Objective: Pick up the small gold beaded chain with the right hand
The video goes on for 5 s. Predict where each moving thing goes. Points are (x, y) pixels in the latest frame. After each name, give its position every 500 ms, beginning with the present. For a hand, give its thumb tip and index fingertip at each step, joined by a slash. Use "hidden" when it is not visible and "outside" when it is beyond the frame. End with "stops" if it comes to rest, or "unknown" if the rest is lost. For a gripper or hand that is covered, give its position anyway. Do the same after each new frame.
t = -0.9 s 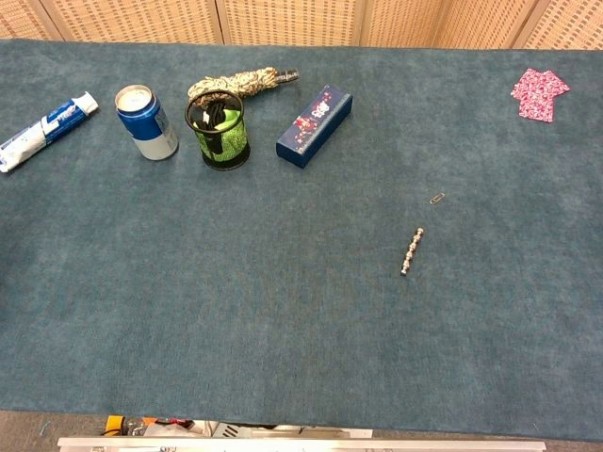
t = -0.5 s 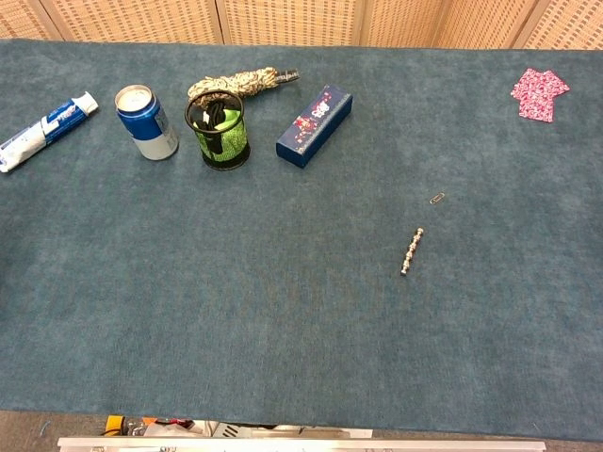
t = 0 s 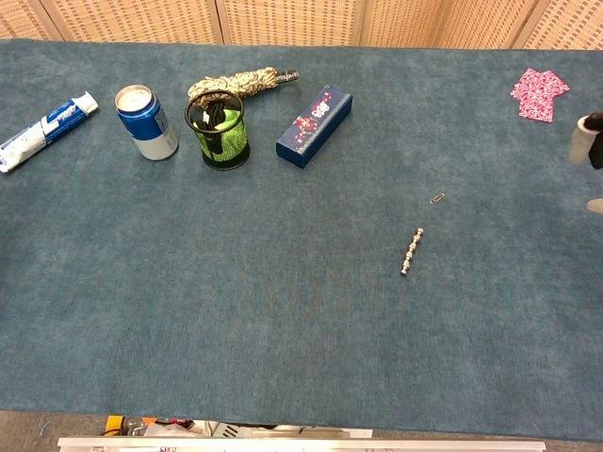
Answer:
small gold beaded chain: (412, 251) (412, 251) (412, 251) (412, 251) (412, 251) (412, 251) (412, 251) (412, 251) (411, 250) (413, 242) (417, 226)
right robot hand: (589, 205)/(576, 159) (503, 244)/(475, 211) (459, 254)/(435, 232) (433, 266)/(411, 249) (422, 273)/(401, 257) (415, 273)/(395, 259) (412, 270)/(397, 260) (411, 271)/(399, 263) (410, 270)/(400, 262) (411, 264)/(403, 254) (415, 249)/(408, 238)

